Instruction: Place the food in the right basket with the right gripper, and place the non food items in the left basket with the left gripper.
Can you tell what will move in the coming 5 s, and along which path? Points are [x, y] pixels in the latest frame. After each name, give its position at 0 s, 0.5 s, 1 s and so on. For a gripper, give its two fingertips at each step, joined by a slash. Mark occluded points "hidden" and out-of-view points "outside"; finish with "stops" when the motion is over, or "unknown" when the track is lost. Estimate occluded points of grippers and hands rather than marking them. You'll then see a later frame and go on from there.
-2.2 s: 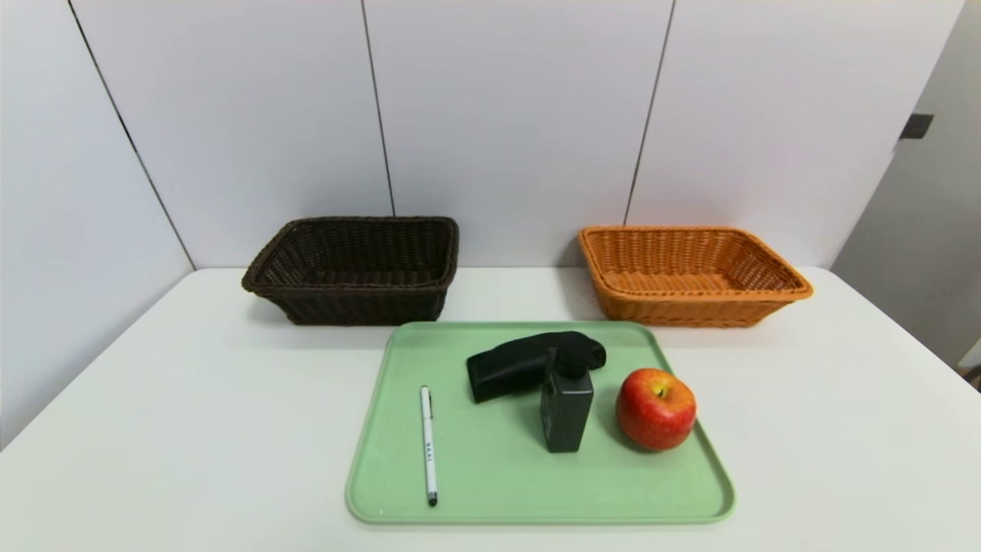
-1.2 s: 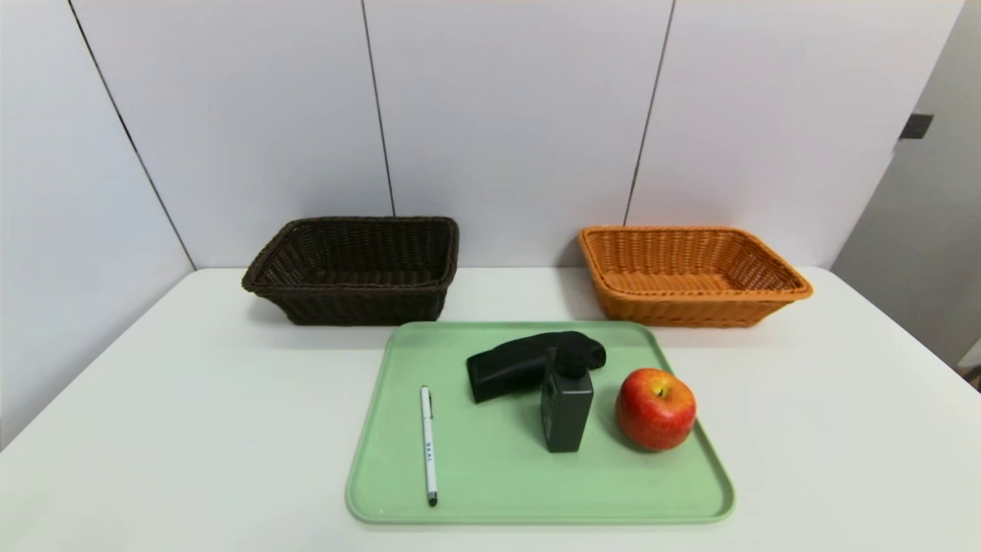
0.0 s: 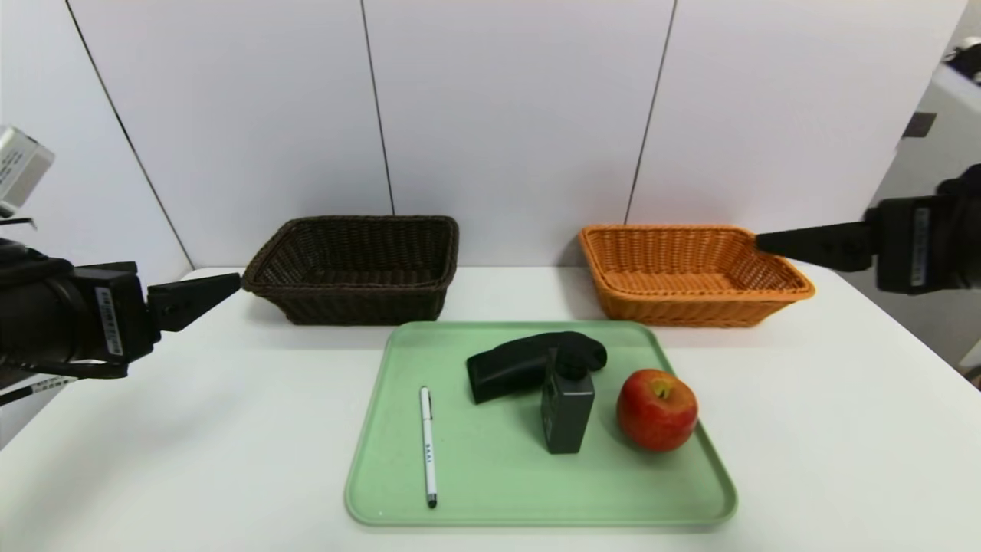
red apple: [656, 409] [656, 409] [656, 409] [656, 409] [656, 409] [656, 409] [656, 409] [656, 410] [657, 409] [670, 358] [691, 242]
left gripper: [241, 282]/[236, 276] [282, 304]/[277, 298] [315, 320]/[311, 314] [331, 326]/[327, 320] stops
right gripper: [756, 242]/[797, 241] [695, 311]/[751, 299] [645, 357]/[714, 341] [617, 371]/[700, 360] [609, 386]/[704, 378] [605, 394]/[704, 387] [602, 400]/[702, 393] [602, 405]/[699, 399] [612, 406]/[695, 400] [623, 355]/[712, 351] [644, 235]/[733, 237]

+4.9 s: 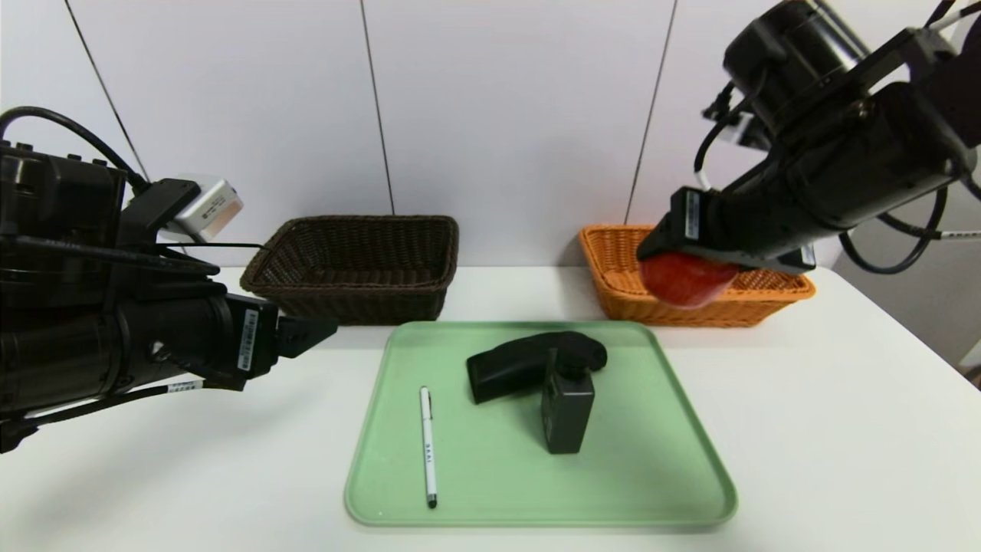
red apple: [688, 259] [696, 200] [673, 225] [670, 248] [672, 257] [672, 263] [669, 267] stops
left gripper: [337, 328]/[333, 322] [342, 328]/[338, 322] [346, 330]/[342, 324] [358, 318]/[353, 312] [364, 316]/[360, 310] [371, 308]/[366, 302] [371, 308]/[366, 302] [370, 292]/[365, 286] [399, 332]/[382, 313] [431, 373]/[398, 341] [463, 381]/[385, 355]
right gripper: [638, 255]/[733, 253] [658, 189]/[731, 198] [644, 212]/[699, 227] [644, 236]/[696, 251] [647, 245]/[698, 260] [647, 250]/[700, 266] [643, 247]/[705, 264] [652, 221]/[715, 239] [728, 199]/[816, 218] [805, 188]/[919, 207] [828, 293]/[942, 303]

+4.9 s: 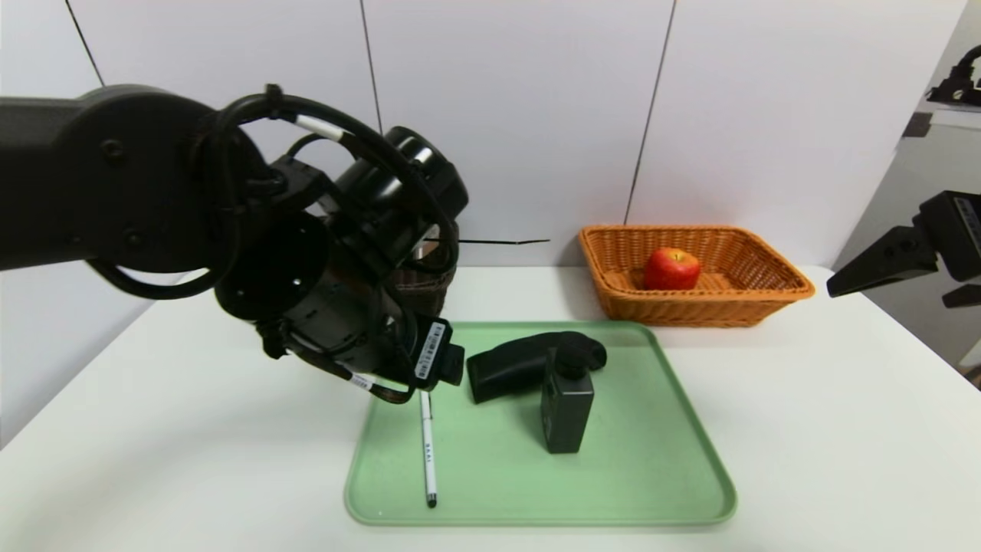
left gripper: [460, 377]/[386, 350] [482, 407]/[379, 388] [490, 422]/[389, 408] [478, 426]/[382, 415] [475, 431]/[382, 423] [478, 437]/[384, 431] [481, 442]/[386, 439] [476, 444]/[383, 443] stops
right gripper: [829, 291]/[943, 301] [821, 304]/[935, 318] [820, 304]/[932, 320] [814, 301]/[925, 317] [811, 301]/[921, 316] [808, 302]/[918, 317] [805, 303]/[914, 317] [801, 303]/[909, 317] stops

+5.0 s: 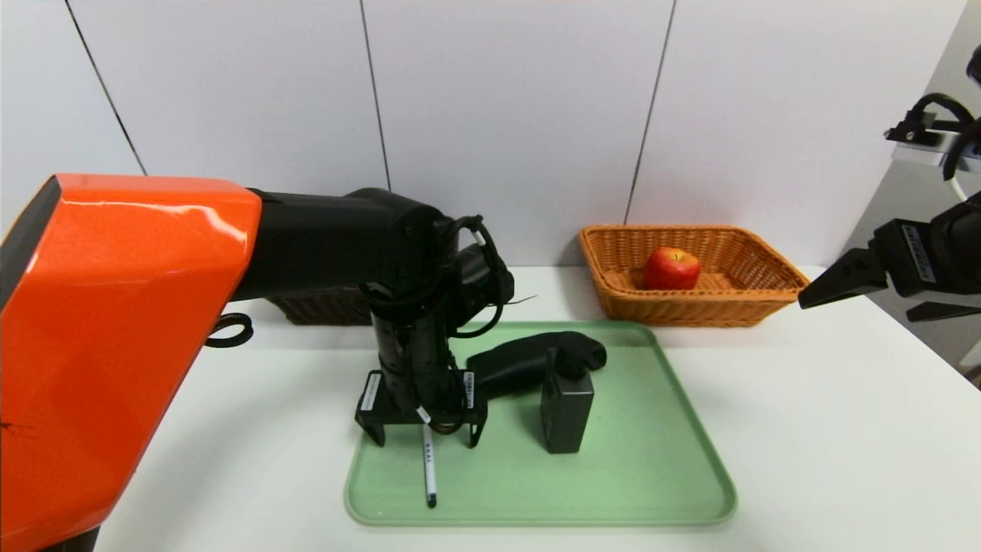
white pen: [428, 445] [428, 445] [426, 447] [426, 406] [425, 349] [425, 292] [393, 272] [359, 255] [329, 242] [323, 255] [317, 268]
left gripper: [472, 448]/[380, 446] [452, 448]/[402, 446] [438, 447]/[416, 445] [433, 403]/[420, 401] [433, 344]/[420, 342] [432, 284]/[420, 283] [399, 265]/[388, 265] [363, 248]/[353, 249] [333, 234]/[322, 238] [335, 241]/[309, 249] [336, 248]/[297, 259]
right gripper: [799, 302]/[906, 314] [799, 301]/[907, 313] [813, 299]/[922, 313] [819, 301]/[929, 314] [823, 303]/[932, 316] [826, 305]/[936, 317] [828, 302]/[938, 314] [830, 299]/[940, 310] [831, 296]/[939, 306] [820, 293]/[927, 303] [810, 290]/[914, 300]

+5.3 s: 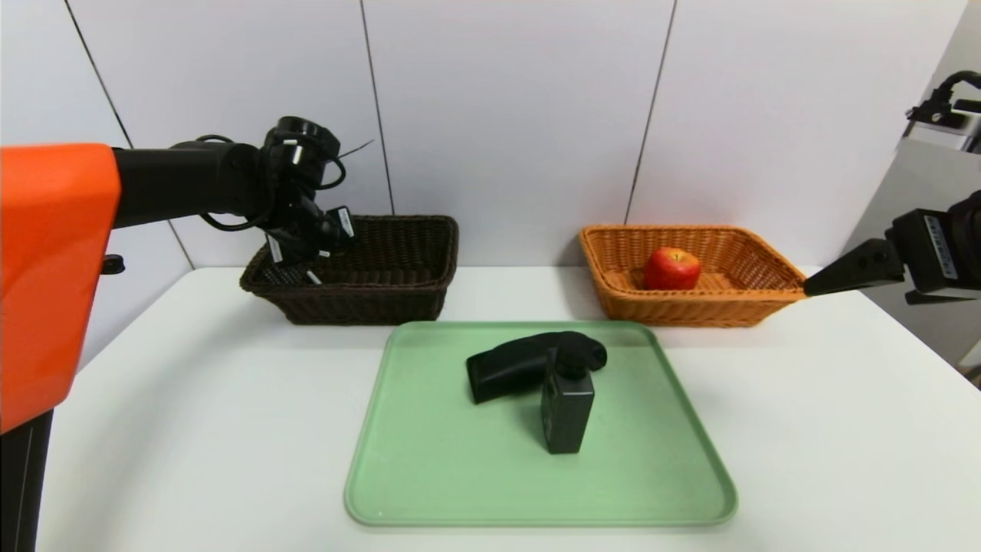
left gripper: [337, 253]/[288, 267] [337, 242]/[291, 249] [336, 231]/[293, 232] [295, 289]/[270, 283] [220, 385]/[212, 376] [197, 419]/[190, 410] [224, 412]/[219, 403] [230, 415]/[226, 405] stops
right gripper: [803, 288]/[906, 297] [845, 273]/[936, 280] [888, 258]/[965, 262] [910, 250]/[979, 253] outside [731, 399]/[808, 367] [646, 428]/[719, 380] [608, 442]/[687, 389] [579, 437]/[663, 391] [549, 423]/[638, 388] [526, 414]/[618, 389]

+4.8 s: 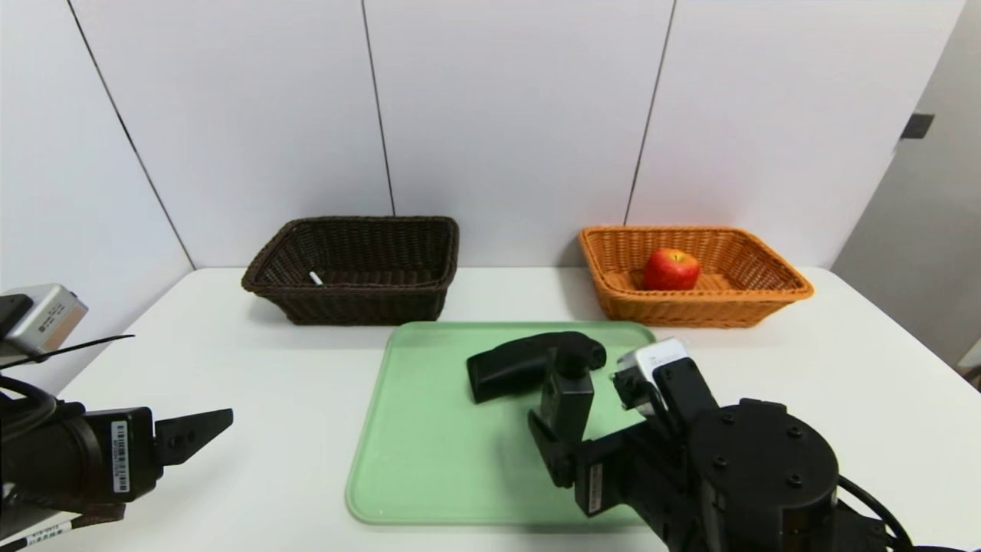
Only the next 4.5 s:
dark rectangular bottle: [566, 400] [566, 400] [566, 400] [566, 400] [566, 400] [567, 397] [571, 387] [567, 332] [560, 260] [517, 180]
right gripper: [530, 414]/[622, 386] [522, 408]/[614, 386] [521, 389]/[612, 373] [519, 380]/[609, 367] [522, 382]/[601, 370] [532, 379]/[592, 372] [542, 380]/[593, 375] [535, 331]/[588, 326] [521, 264]/[580, 258] [480, 189]/[541, 182]

